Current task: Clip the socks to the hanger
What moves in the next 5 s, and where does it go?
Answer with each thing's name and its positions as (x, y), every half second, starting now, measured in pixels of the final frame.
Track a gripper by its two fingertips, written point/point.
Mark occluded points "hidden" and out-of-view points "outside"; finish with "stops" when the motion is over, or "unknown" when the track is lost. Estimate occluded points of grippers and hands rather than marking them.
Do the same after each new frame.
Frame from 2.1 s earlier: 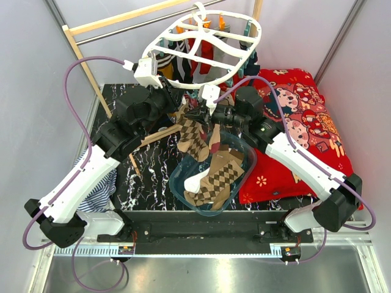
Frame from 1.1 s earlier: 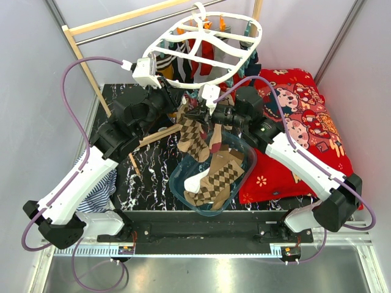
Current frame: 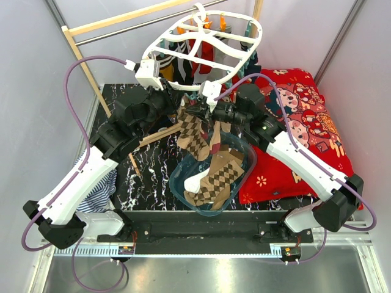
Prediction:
brown argyle sock: (192, 131) (193, 130) (193, 129) (194, 129) (195, 128) (195, 128) (195, 128) (198, 125) (209, 113) (193, 122) (185, 123)
robot's left gripper: (178, 91)/(182, 91) (172, 91)/(189, 92) (141, 88)/(162, 87) (133, 100)/(155, 104) (147, 88)/(169, 94) (148, 81)/(168, 85) (153, 80)/(167, 83) (156, 82)/(158, 82) (159, 86)/(161, 86) (165, 89)/(167, 89) (168, 89)/(170, 89)
robot's right gripper: (186, 109)/(186, 109) (186, 107)/(186, 107) (187, 106)/(187, 106) (187, 106)/(187, 106) (188, 105)/(188, 105) (190, 104)/(190, 104) (190, 103)/(190, 103) (193, 101)/(193, 101) (207, 89)/(207, 89) (220, 101)/(229, 95) (230, 148)/(240, 148)

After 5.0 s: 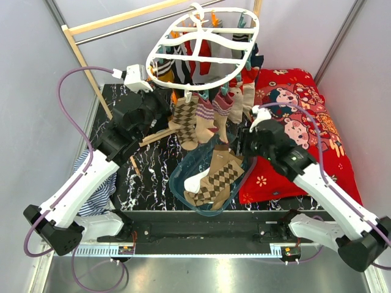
brown argyle sock: (185, 123) (181, 124) (184, 123) (189, 125) (182, 121) (178, 118) (177, 118) (183, 121) stops
brown argyle sock: (215, 184) (215, 184) (215, 184) (214, 184) (216, 176) (200, 154) (174, 145) (165, 138) (171, 129) (174, 125) (173, 125)
robot's left gripper: (168, 89)/(170, 89) (164, 88)/(165, 88) (161, 90)/(163, 89) stops
robot's right gripper: (230, 145)/(240, 144) (228, 162)/(236, 164) (228, 169)/(236, 172) (231, 169)/(231, 169) (232, 153)/(232, 153) (208, 139)/(208, 139) (172, 137)/(172, 137) (162, 125)/(162, 125) (172, 116)/(172, 116) (172, 111)/(172, 111) (171, 109)/(171, 109)

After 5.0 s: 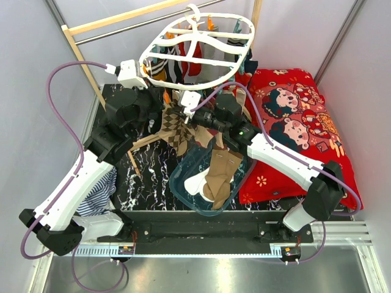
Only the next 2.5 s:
brown argyle sock: (173, 125) (169, 123) (164, 120) (167, 115) stops
robot's left gripper: (160, 88)/(162, 88) (155, 89)/(168, 87) (136, 88)/(160, 84) (98, 111)/(123, 107) (92, 139)/(116, 135) (99, 150)/(123, 147)
robot's right gripper: (171, 109)/(171, 109) (170, 107)/(170, 107) (168, 111)/(172, 101) (191, 108)/(209, 86) (250, 121)/(277, 115) (290, 139)/(318, 142)

